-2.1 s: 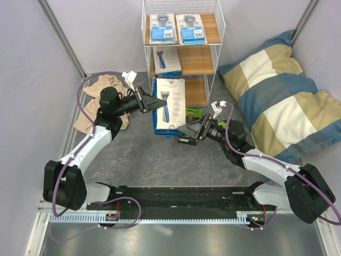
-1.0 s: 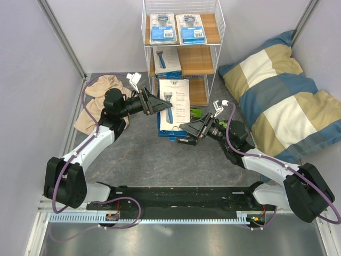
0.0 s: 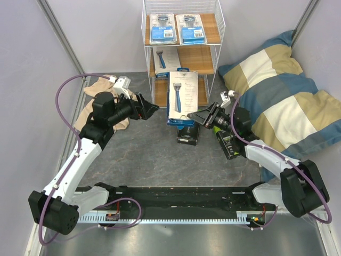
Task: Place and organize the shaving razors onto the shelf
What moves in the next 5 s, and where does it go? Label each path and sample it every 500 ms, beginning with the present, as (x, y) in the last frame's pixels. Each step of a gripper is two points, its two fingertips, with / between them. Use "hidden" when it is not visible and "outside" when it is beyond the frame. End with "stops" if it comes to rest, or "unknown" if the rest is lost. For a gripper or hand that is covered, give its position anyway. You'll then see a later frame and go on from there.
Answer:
white and blue razor box: (182, 98) (191, 82) (197, 71) (201, 70) (198, 70) (194, 69) (194, 66) (192, 63) (191, 61) stops
robot's left gripper: (146, 105)/(158, 106) (145, 107)/(158, 109) (146, 109)/(158, 111) (146, 110)/(159, 112) (147, 110)/(159, 112) (157, 108)/(168, 110) (181, 104)/(181, 104) (207, 100)/(207, 100) (204, 85)/(204, 85) (199, 77)/(199, 77) (196, 76)/(196, 76)
robot's right gripper: (188, 115)/(190, 117) (197, 97)/(199, 100) (204, 85)/(205, 88) (210, 82)/(212, 85) (208, 81)/(209, 84) (202, 81)/(204, 84) (201, 78)/(203, 81) (201, 72)/(203, 78) (201, 71)/(203, 78) (202, 72)/(204, 81) (205, 75)/(208, 83)

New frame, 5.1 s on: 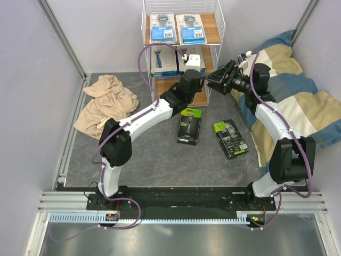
black and green razor box: (189, 126) (189, 126) (189, 126) (189, 126) (189, 126) (189, 127) (188, 128) (186, 137) (186, 154) (186, 166) (187, 178)
robot's left gripper: (196, 79)/(196, 79) (185, 92)/(192, 93) (180, 105)/(195, 109) (174, 119)/(189, 122) (176, 128)/(188, 129) (177, 132)/(186, 131) (180, 132)/(183, 132) (176, 142)/(179, 142) (177, 169)/(180, 170) (176, 187)/(178, 188) (167, 186)/(181, 187)
robot's right gripper: (205, 77)/(209, 84) (206, 94)/(212, 101) (201, 115)/(209, 122) (196, 128)/(206, 134) (194, 130)/(204, 136) (193, 130)/(200, 135) (192, 132)/(198, 135) (188, 142)/(194, 145) (190, 168)/(196, 169) (193, 186)/(198, 186) (195, 190)/(201, 191)

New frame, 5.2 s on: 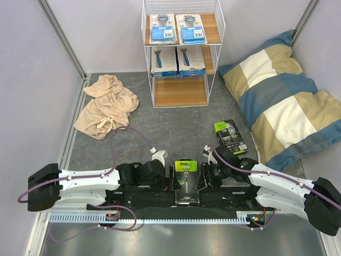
black and green razor box: (187, 182) (187, 182) (188, 181) (188, 181) (187, 181) (188, 176) (195, 161) (185, 142) (177, 131) (171, 128) (167, 125)
robot's left gripper: (166, 186)/(180, 187) (174, 183)/(187, 183) (176, 184)/(188, 183) (176, 190)/(188, 188) (178, 188)/(186, 187) (179, 183)/(185, 183) (187, 165)/(192, 164) (178, 145)/(182, 144) (162, 129)/(164, 126) (159, 129)/(159, 124) (159, 128)/(159, 123)
robot's right gripper: (195, 190)/(201, 190) (194, 189)/(200, 189) (194, 189)/(200, 189) (194, 189)/(199, 189) (193, 188)/(198, 188) (188, 179)/(200, 178) (194, 166)/(208, 165) (193, 157)/(208, 156) (178, 144)/(189, 145) (167, 136)/(175, 139) (169, 138)/(176, 143)

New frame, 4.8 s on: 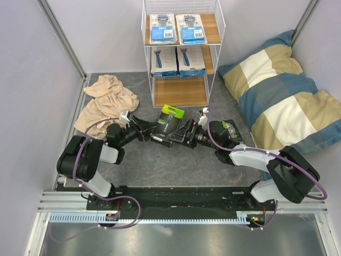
black and green razor box: (167, 126) (167, 125) (167, 123) (167, 123) (166, 121) (165, 120) (169, 119) (176, 116) (172, 114) (167, 105) (164, 101)
robot's left gripper: (159, 129)/(159, 123) (159, 127)/(158, 122) (159, 127)/(158, 122) (158, 127)/(158, 122) (158, 126)/(157, 121) (158, 128)/(158, 124) (160, 132)/(159, 123) (153, 121)/(158, 117) (129, 123)/(143, 119) (130, 128)/(144, 124) (135, 129)/(148, 125)
robot's right gripper: (168, 136)/(175, 141) (167, 140)/(174, 145) (168, 138)/(170, 142) (168, 136)/(170, 141) (168, 136)/(169, 139) (173, 131)/(175, 134) (176, 130)/(178, 133) (181, 126)/(183, 130) (177, 122)/(180, 126) (172, 113)/(174, 117) (168, 106)/(171, 111)

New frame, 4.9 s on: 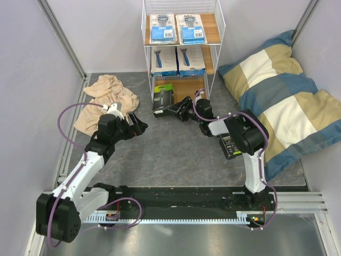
black and green razor box: (164, 101) (165, 100) (166, 99) (167, 98) (167, 97) stops
black and green razor box with barcode: (231, 139) (231, 139) (231, 139) (231, 139) (231, 139) (231, 139) (231, 139) (231, 139) (229, 140) (221, 141) (204, 149)
robot's left gripper: (133, 129)/(146, 125) (150, 122)/(150, 122) (167, 116)/(167, 116) (170, 114)/(170, 114) (170, 112)/(170, 112) (171, 109)/(171, 109) (179, 114)/(187, 112) (182, 118)/(193, 116) (186, 126)/(197, 124) (187, 132)/(198, 131) (186, 140)/(197, 138)
robot's right gripper: (168, 108)/(171, 112) (168, 103)/(171, 108) (170, 104)/(175, 112) (171, 104)/(177, 112) (175, 111)/(181, 119) (182, 113)/(190, 119) (197, 116)/(211, 120) (220, 118)/(235, 125) (227, 128)/(242, 135) (220, 134)/(231, 138) (202, 144)/(210, 145)

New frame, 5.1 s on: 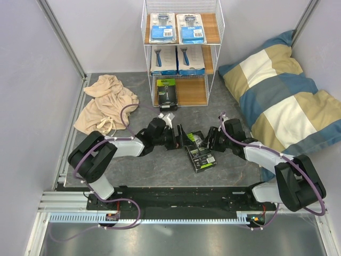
black and green razor box with barcode: (200, 151) (190, 169) (187, 177) (185, 181) (183, 182) (181, 182) (183, 174) (184, 163) (180, 142) (170, 122) (164, 116)
robot's left gripper: (182, 146)/(193, 144) (174, 167)/(186, 164) (165, 182)/(176, 178) (167, 189)/(179, 185) (176, 188)/(185, 185) (173, 180)/(180, 178) (178, 173)/(183, 172) (177, 164)/(183, 163) (175, 142)/(180, 140) (165, 124)/(167, 121) (159, 119)/(161, 116)
robot's right gripper: (200, 146)/(208, 148) (190, 163)/(197, 164) (186, 176)/(194, 176) (186, 177)/(194, 177) (185, 178)/(192, 179) (183, 191)/(190, 191) (181, 176)/(194, 174) (195, 152)/(210, 152) (196, 150)/(212, 150) (184, 149)/(197, 149) (177, 140)/(183, 142)

